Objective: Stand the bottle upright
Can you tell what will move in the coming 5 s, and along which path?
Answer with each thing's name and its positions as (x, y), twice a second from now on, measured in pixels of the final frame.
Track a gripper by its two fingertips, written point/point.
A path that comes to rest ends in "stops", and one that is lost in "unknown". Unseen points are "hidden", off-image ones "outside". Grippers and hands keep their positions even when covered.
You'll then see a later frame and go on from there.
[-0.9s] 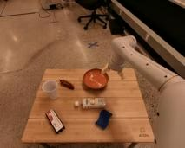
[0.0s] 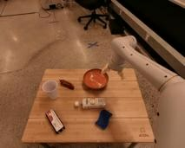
robot's right gripper: (119, 79)/(101, 74) (119, 79)/(101, 74) (119, 79)/(101, 74) (119, 79)/(101, 74) (115, 80)/(97, 79) (104, 82)/(87, 87) (98, 87)/(83, 97) (95, 91)/(83, 105) (92, 94)/(82, 109) (91, 95)/(81, 110) (91, 98)/(86, 108)

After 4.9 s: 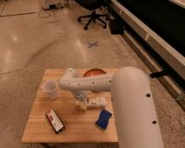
clear plastic bottle with white label: (92, 103) (92, 103) (92, 95) (94, 87) (100, 83) (105, 82) (108, 83) (111, 83) (113, 81) (114, 81) (112, 82)
robot's right gripper: (91, 97)/(85, 109) (86, 101)/(85, 103) (85, 92)/(84, 93) (89, 82)/(88, 82) (98, 79)/(97, 79) (103, 80)/(102, 80) (106, 81)/(106, 81) (111, 79)/(110, 80) (110, 79)/(110, 80) (112, 77)/(111, 79) (112, 76)/(107, 85)

